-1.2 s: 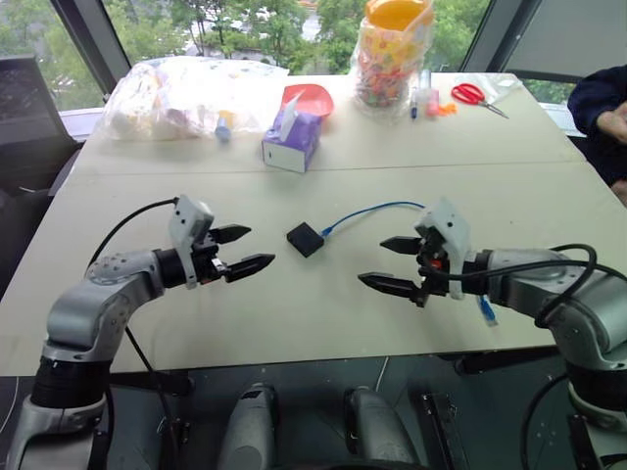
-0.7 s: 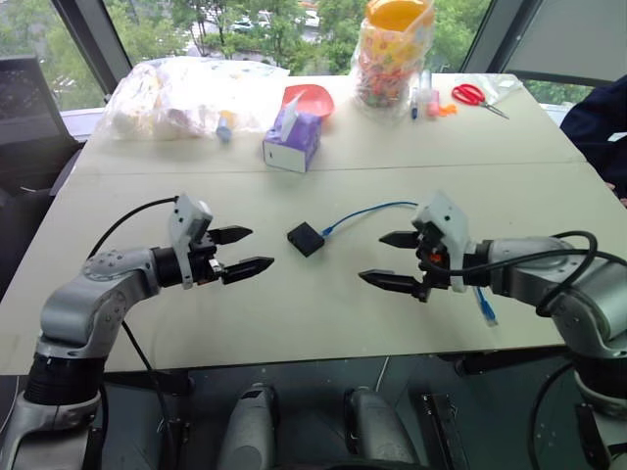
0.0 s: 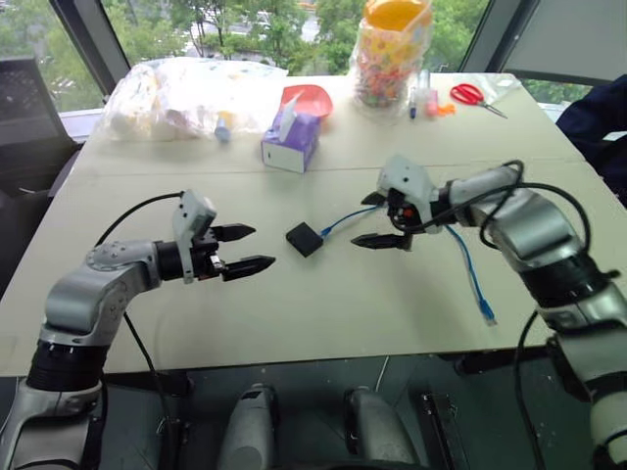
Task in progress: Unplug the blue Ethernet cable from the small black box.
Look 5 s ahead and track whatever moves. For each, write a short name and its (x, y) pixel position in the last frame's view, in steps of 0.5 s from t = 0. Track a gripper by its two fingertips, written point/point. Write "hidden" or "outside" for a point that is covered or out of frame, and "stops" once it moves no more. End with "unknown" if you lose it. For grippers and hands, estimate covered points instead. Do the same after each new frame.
small black box: (305, 239) (302, 237) (299, 235) (304, 212) (302, 200) (292, 209) (290, 218) (289, 222) (288, 225) stops
blue Ethernet cable: (431, 221) (430, 222) (428, 224) (432, 229) (436, 236) (434, 242) (431, 245) (429, 246) (428, 249) stops
left gripper: (257, 230)/(276, 258) (255, 230)/(276, 259) (251, 229)/(274, 259) (255, 224)/(277, 252) (269, 212)/(288, 237) (285, 206)/(298, 225) (289, 212)/(295, 224) (289, 216)/(294, 228) (287, 219)/(291, 231) stops
right gripper: (361, 203)/(350, 241) (336, 214)/(331, 241) (321, 229)/(320, 242) (323, 220)/(323, 226) (323, 206)/(325, 213) (317, 209)/(319, 218) (313, 210)/(313, 235) (310, 212)/(304, 253) (311, 225)/(305, 245) (312, 229)/(308, 241) (313, 232)/(308, 243)

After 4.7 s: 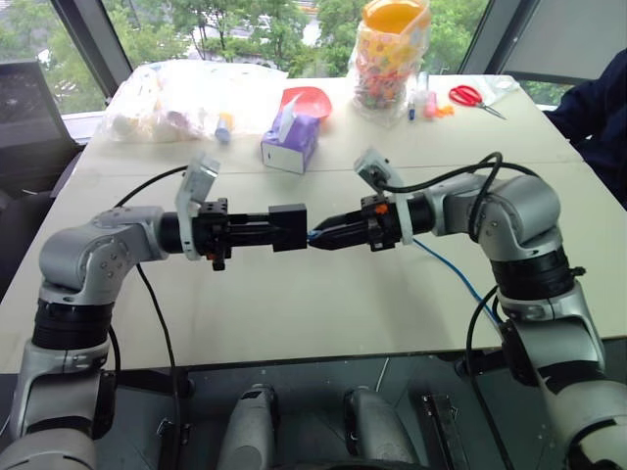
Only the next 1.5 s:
small black box: (288, 227) (289, 228) (269, 242) (293, 226)
blue Ethernet cable: (428, 251) (429, 254) (459, 255) (449, 230)
left gripper: (287, 221)/(291, 233) (288, 222)/(292, 234) (270, 236)/(273, 250) (292, 221)/(298, 233)
right gripper: (312, 230)/(308, 243) (313, 233)/(309, 244) (338, 226)/(334, 234) (349, 186)/(346, 193)

